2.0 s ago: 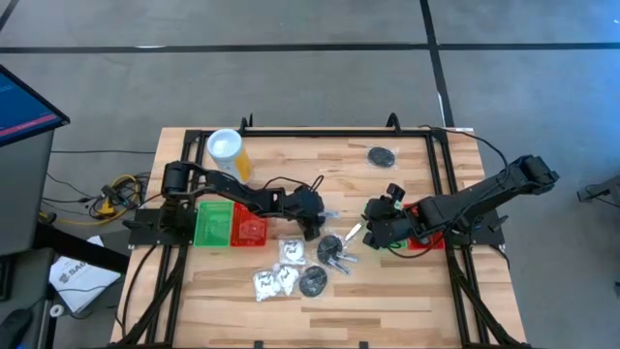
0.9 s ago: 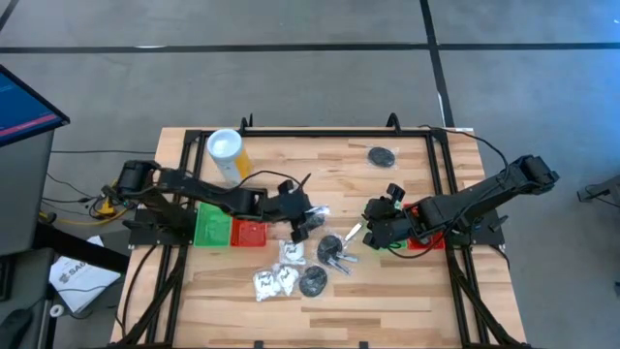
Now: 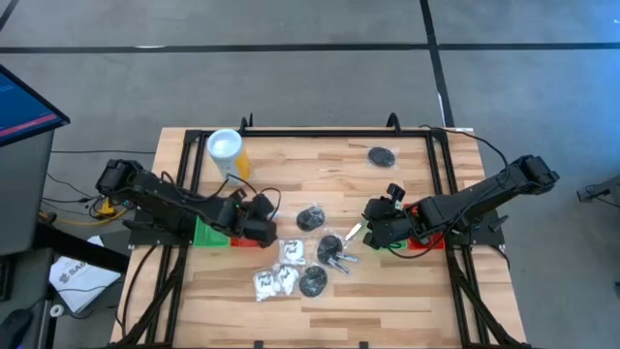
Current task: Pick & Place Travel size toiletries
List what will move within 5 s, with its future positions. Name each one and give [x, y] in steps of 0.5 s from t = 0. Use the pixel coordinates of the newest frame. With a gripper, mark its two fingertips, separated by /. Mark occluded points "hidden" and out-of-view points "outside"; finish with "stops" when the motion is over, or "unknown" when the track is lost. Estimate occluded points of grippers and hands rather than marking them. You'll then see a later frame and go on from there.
robot's left gripper: [263, 212]/[265, 215] [247, 213]/[249, 215] [242, 215]/[244, 218] [245, 214]/[251, 220] [263, 207]/[268, 213] [277, 205]/[280, 212] stops
robot's right gripper: [362, 214]/[366, 206] [363, 214]/[366, 206] [362, 213]/[366, 205] [362, 211]/[366, 203] [364, 190]/[369, 183] [374, 168]/[379, 162] [384, 160]/[391, 155] [394, 159]/[403, 152] [387, 154]/[396, 149] [386, 162]/[394, 157] [376, 169]/[384, 165]

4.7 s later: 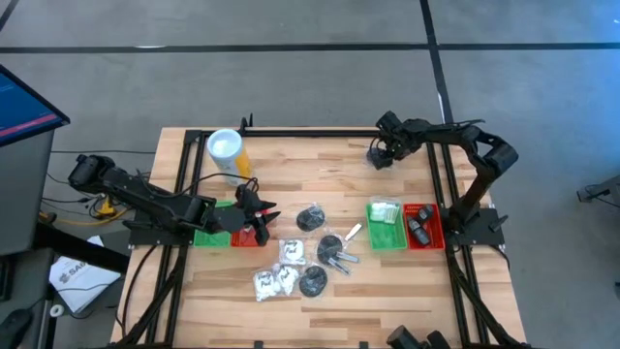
wrapped round black pad: [379, 157] [371, 166] [364, 174] [355, 179] [356, 176] [356, 175] [356, 175] [356, 175] [356, 173] [353, 170] [337, 165]
robot's left gripper: [277, 205]/[281, 212] [277, 205]/[281, 212] [277, 205]/[281, 212] [277, 205]/[281, 212] [278, 205]/[281, 212] [280, 204]/[283, 211] [280, 205]/[283, 211] [280, 205]/[283, 212] [280, 205]/[283, 212] [280, 204]/[284, 211] [290, 191]/[294, 197]
robot's right gripper: [385, 165]/[393, 160] [371, 172]/[378, 167] [370, 171]/[371, 170] [362, 169]/[362, 169] [355, 165]/[355, 165] [354, 173]/[354, 173] [364, 170]/[369, 165] [364, 177]/[372, 169] [368, 175]/[368, 174] [365, 169]/[365, 169] [346, 168]/[346, 168]

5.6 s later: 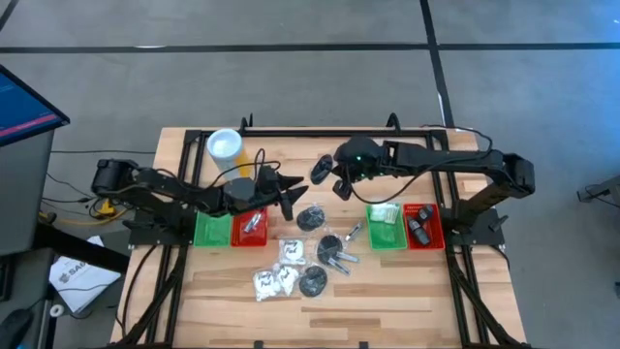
wrapped round black pad: [322, 170] [316, 170] [314, 171] [311, 172] [309, 173] [286, 186] [263, 199] [244, 206] [236, 208] hidden hidden
robot's left gripper: [305, 179]/[309, 187] [305, 174]/[310, 183] [304, 170]/[309, 177] [306, 174]/[307, 174] [304, 176]/[305, 177] [282, 189]/[283, 190] [257, 202]/[258, 203] [241, 209]/[242, 209] [225, 210]/[226, 211] [210, 215]/[211, 216] [210, 220]/[211, 223]
robot's right gripper: [331, 171]/[331, 171] [325, 172]/[325, 172] [321, 172]/[321, 172] [319, 176]/[319, 176] [324, 180]/[326, 173] [336, 187]/[340, 173] stops

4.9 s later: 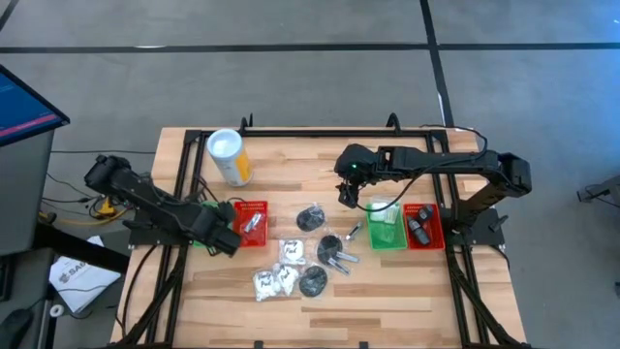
robot's left gripper: [210, 220]/[211, 222] [210, 219]/[212, 225] [209, 206]/[213, 215] [220, 211]/[225, 220] [256, 221]/[259, 230] [273, 219]/[276, 229] [275, 217]/[278, 227] [275, 218]/[278, 227] [275, 219]/[278, 229] [276, 219]/[279, 229] [279, 214]/[283, 223]
robot's right gripper: [336, 187]/[341, 173] [336, 187]/[341, 173] [336, 188]/[340, 174] [338, 201]/[341, 186] [346, 222]/[346, 206] [351, 233]/[350, 218] [353, 238]/[350, 224] [356, 238]/[352, 225] [355, 237]/[352, 229] [351, 234]/[351, 232] [330, 231]/[330, 229]

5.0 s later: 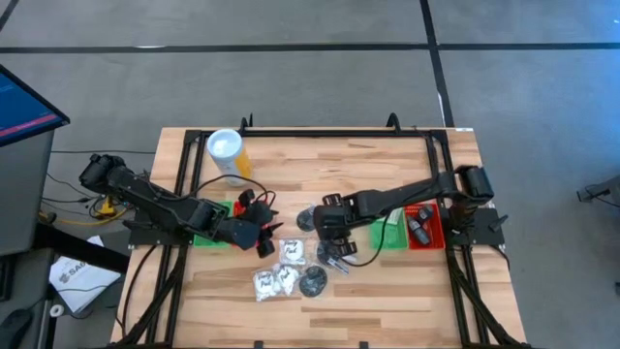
small silver and blue tube: hidden hidden [292, 209] [289, 211] [281, 207] [282, 209] [286, 214] [289, 217] [288, 217] [276, 218] [253, 221]
robot's left gripper: [279, 214]/[283, 223] [283, 209]/[287, 218] [282, 205]/[286, 215] [282, 203]/[286, 213] [287, 207]/[290, 217] [292, 206]/[296, 217] [296, 207]/[299, 218] [297, 212]/[299, 218] [296, 215]/[297, 218] [284, 212]/[285, 216] [260, 215]/[261, 218]
robot's right gripper: [330, 231]/[330, 229] [301, 219]/[301, 217] [291, 211]/[290, 209] [283, 215]/[283, 213] [281, 210]/[280, 208] [281, 215]/[281, 213] [283, 221]/[282, 220] [283, 221]/[282, 220] [287, 219]/[286, 214] [305, 213]/[303, 209] [321, 218]/[320, 213]

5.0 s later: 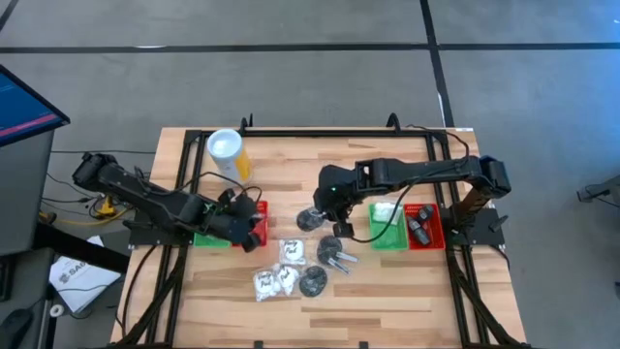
robot's left gripper: [260, 215]/[261, 218] [248, 221]/[250, 223] [248, 221]/[251, 224] [248, 222]/[252, 227] [260, 217]/[264, 224] [273, 216]/[276, 224] [275, 216]/[278, 224] stops
robot's right gripper: [321, 218]/[320, 213] [329, 219]/[329, 215] [334, 223]/[333, 219] [331, 225]/[330, 221] [329, 237]/[329, 232] [340, 252]/[340, 248] [345, 258]/[344, 254] [348, 262]/[348, 258] [345, 262]/[346, 257] [346, 263]/[346, 252] [348, 257]/[348, 254]

